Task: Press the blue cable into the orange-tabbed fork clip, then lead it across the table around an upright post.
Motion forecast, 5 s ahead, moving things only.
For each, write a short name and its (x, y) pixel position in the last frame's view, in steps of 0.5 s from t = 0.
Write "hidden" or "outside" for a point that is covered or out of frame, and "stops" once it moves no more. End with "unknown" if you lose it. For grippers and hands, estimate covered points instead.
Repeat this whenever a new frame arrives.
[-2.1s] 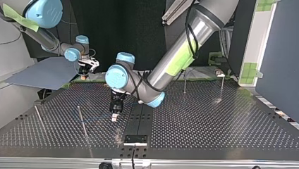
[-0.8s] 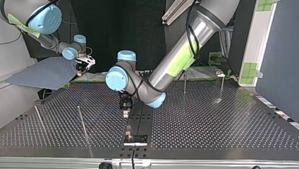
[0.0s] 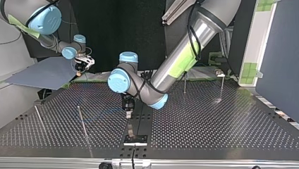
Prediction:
blue cable: (127, 106) (127, 106) (127, 105) (127, 103) (128, 101) stops
robot's left gripper: (129, 114) (129, 113) (130, 109) (130, 108) (126, 104) (116, 100) (103, 104) (100, 106) (103, 106) (106, 107) (109, 104)

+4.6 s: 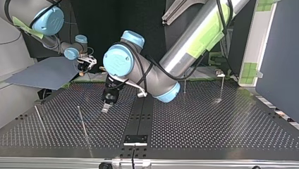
robot's left gripper: (106, 107) (109, 103) (111, 101) (116, 92) (121, 84) (126, 77) (133, 70) (140, 64) (153, 56) (165, 47) (168, 50)

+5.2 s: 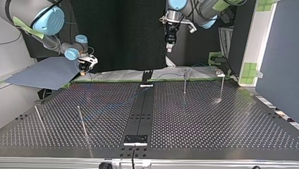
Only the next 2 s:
robot's left gripper: (169, 50) (175, 47) stops

